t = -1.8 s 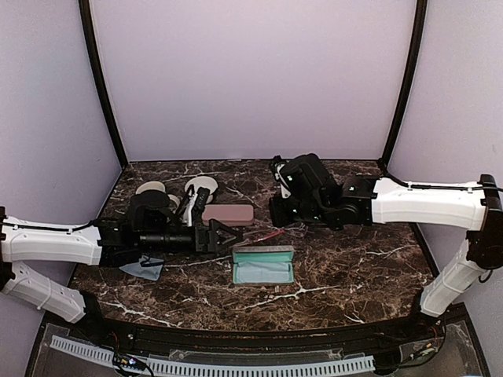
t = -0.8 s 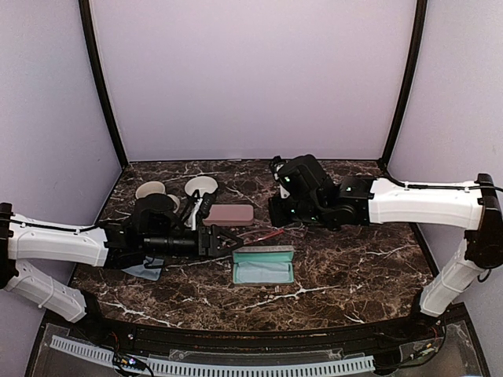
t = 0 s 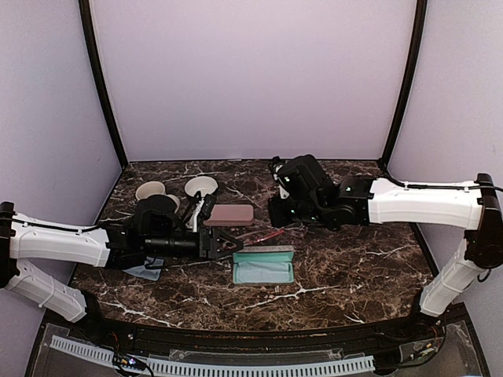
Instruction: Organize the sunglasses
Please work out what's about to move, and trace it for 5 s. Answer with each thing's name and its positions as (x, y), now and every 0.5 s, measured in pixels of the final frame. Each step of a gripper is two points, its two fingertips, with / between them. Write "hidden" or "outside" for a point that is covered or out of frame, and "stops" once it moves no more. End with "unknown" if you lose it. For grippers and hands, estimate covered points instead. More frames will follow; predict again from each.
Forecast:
red sunglasses: (261, 237) (259, 241) (253, 246) (251, 246) (249, 244) (248, 252) (249, 260) (251, 263) stops
robot's left gripper: (234, 249)/(242, 247) (233, 250)/(241, 249) (231, 251)/(240, 251) (229, 252)/(238, 253) (225, 250)/(233, 249) (220, 255)/(224, 253) (224, 266)/(228, 261) (227, 268)/(230, 262) stops
robot's right gripper: (269, 207)/(271, 207) (261, 216)/(268, 213) (250, 230)/(262, 225) (246, 245)/(261, 237) (255, 243)/(272, 231) (264, 257)/(280, 239) (251, 269)/(264, 244) (245, 272)/(254, 252) (244, 272)/(250, 254) (246, 271)/(251, 257) (248, 270)/(252, 259)

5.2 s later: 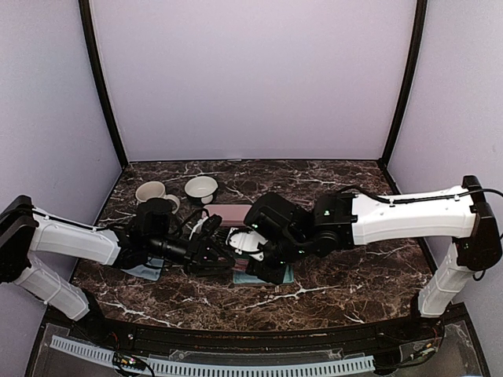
red sunglasses: (251, 264) (251, 264) (256, 259) (261, 260) (266, 281) (273, 305) stops
robot's left gripper: (230, 271)/(233, 264) (231, 271)/(234, 264) (229, 275)/(233, 267) (225, 281)/(230, 275) (217, 273)/(224, 269) (215, 271)/(223, 269) (213, 269)/(222, 270) (212, 270)/(222, 271) (213, 273)/(223, 274) (220, 270)/(226, 281) (215, 262)/(221, 280)
robot's right gripper: (249, 271)/(252, 261) (250, 269)/(253, 260) (255, 264)/(259, 254) (265, 265)/(270, 256) (265, 283)/(268, 272) (267, 282)/(271, 268) (276, 307)/(282, 289) (274, 311)/(279, 297) (277, 307)/(278, 302) (274, 299)/(275, 295) (275, 299)/(276, 295)

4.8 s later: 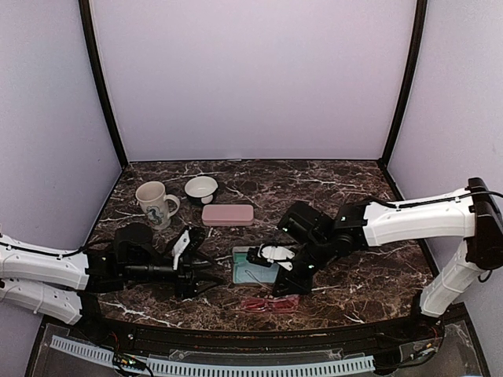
robot's right gripper: (274, 295)/(275, 290) (276, 309)/(277, 304) (274, 315)/(276, 303) (270, 313)/(275, 297) (272, 306)/(274, 299) (272, 309)/(273, 303) (271, 309)/(273, 302) (273, 307)/(277, 295) (277, 308)/(282, 294) (276, 308)/(280, 297) (272, 307)/(277, 293)

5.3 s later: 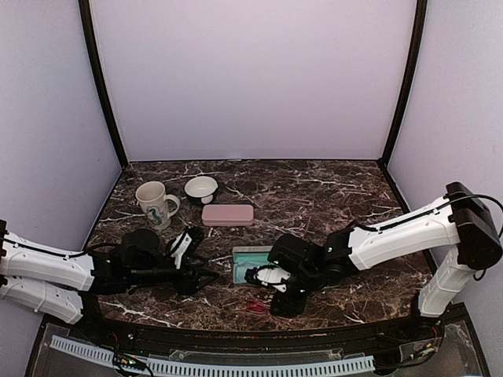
robot's right gripper: (272, 313)/(277, 299) (273, 317)/(277, 305) (272, 316)/(276, 307) (271, 312)/(273, 307) (271, 309)/(273, 304) (271, 307)/(273, 303) (272, 313)/(274, 306) (270, 318)/(274, 305) (268, 314)/(271, 306) (268, 312)/(270, 308) (266, 304)/(268, 300)

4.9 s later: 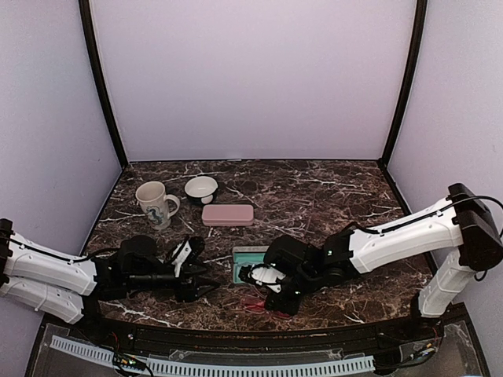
red sunglasses: (269, 308) (268, 304) (266, 307) (266, 308) (266, 309) (266, 308) (266, 307) (266, 306) (265, 304) (264, 301) (263, 298)
robot's left gripper: (212, 270)/(219, 285) (222, 283)/(225, 305) (241, 292)/(240, 317) (245, 296)/(243, 317) (244, 303)/(242, 314) (244, 301)/(243, 310) (242, 302)/(241, 307) (240, 300)/(239, 306) (242, 299)/(241, 304) stops
robot's right gripper: (266, 307)/(268, 302) (267, 300)/(269, 296) (265, 297)/(267, 294) (263, 297)/(265, 295) (264, 298)/(266, 296) (264, 301)/(268, 298) (262, 304)/(270, 295) (260, 306)/(269, 294) (259, 317)/(267, 299) (261, 314)/(268, 294) (261, 312)/(268, 292)

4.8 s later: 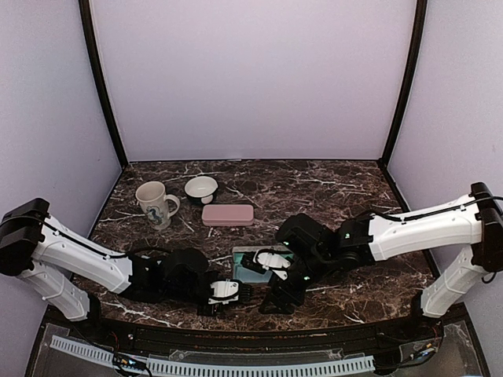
red sunglasses: (263, 298) (263, 297) (263, 298) (267, 299) (267, 283) (263, 274) (260, 275) (260, 272) stops
robot's left gripper: (241, 296)/(241, 302) (241, 297)/(241, 303) (242, 298)/(242, 305) (237, 289)/(238, 307) (222, 265)/(227, 282) (221, 264)/(226, 281) (222, 267)/(227, 284) (223, 268)/(228, 285) (224, 269)/(228, 286) stops
robot's right gripper: (261, 312)/(268, 291) (263, 308)/(268, 294) (265, 304)/(268, 295) (270, 305)/(272, 298) (268, 283)/(271, 278) (261, 275)/(264, 270) (260, 276)/(262, 271) (261, 274)/(262, 269) stops

